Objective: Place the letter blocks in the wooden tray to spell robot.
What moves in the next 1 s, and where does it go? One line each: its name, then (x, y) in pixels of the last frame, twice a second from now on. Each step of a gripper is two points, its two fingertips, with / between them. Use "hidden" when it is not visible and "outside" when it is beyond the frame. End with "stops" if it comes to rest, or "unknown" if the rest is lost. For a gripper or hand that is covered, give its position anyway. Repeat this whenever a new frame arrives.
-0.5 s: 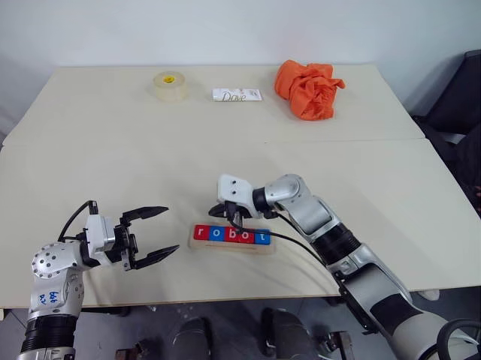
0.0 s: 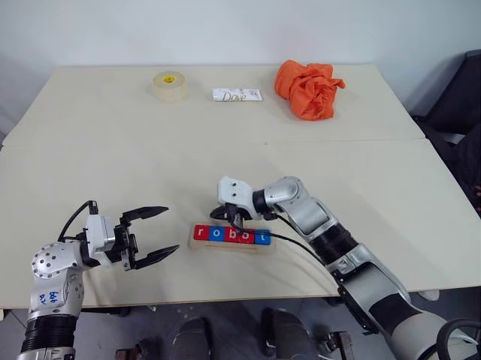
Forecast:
left gripper: (168, 209)/(180, 245) (167, 206)/(179, 243) (161, 202)/(175, 237)
right gripper: (210, 214)/(210, 217) (218, 211)/(218, 213) (265, 202)/(266, 222)

